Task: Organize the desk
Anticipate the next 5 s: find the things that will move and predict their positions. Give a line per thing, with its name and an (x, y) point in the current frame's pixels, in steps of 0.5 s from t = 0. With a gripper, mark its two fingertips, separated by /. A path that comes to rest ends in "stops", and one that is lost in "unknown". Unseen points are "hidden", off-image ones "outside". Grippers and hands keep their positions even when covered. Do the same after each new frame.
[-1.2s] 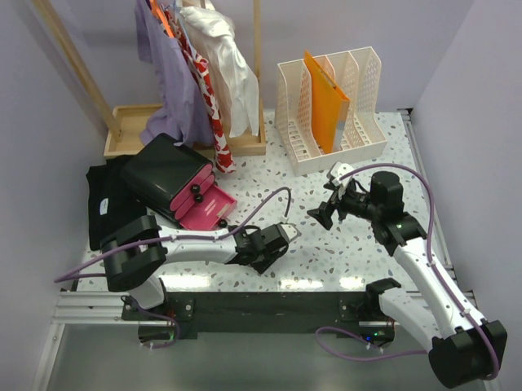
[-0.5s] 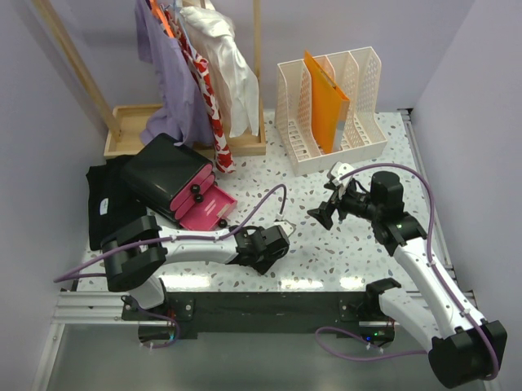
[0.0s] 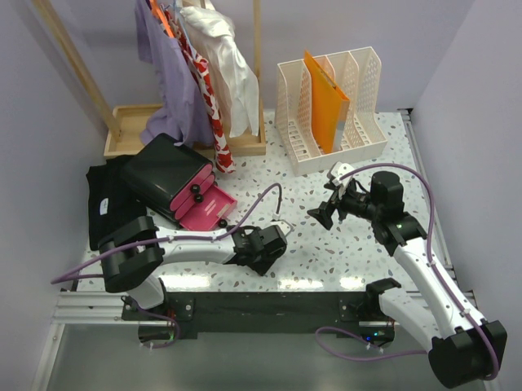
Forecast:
robot's left gripper: (252, 257)/(264, 268) (253, 261)/(260, 267) (226, 240)/(234, 245) (193, 207)/(204, 209) (196, 204)/(216, 208) (228, 225)/(228, 225) (226, 233)/(226, 233) (214, 221)/(214, 221) (206, 217)/(206, 217) (201, 220)/(201, 220) (195, 224)/(195, 224)

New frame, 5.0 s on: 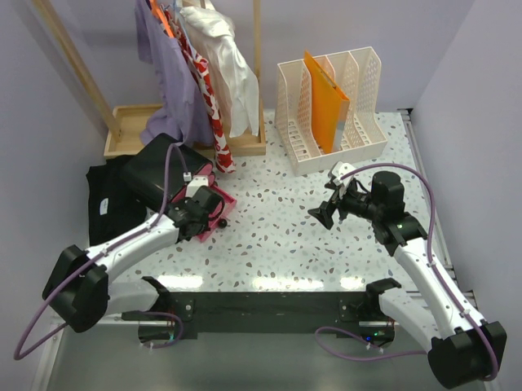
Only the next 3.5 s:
pink drawer with black knob: (206, 209) (206, 209) (202, 207) (189, 198) (184, 195) stops
robot's left gripper: (195, 223)/(195, 223) (223, 225)/(223, 225) (220, 229)/(223, 230) (199, 217)/(220, 224) (200, 212)/(215, 217) (215, 215)/(217, 216) (203, 209)/(218, 216) (207, 202)/(232, 213)

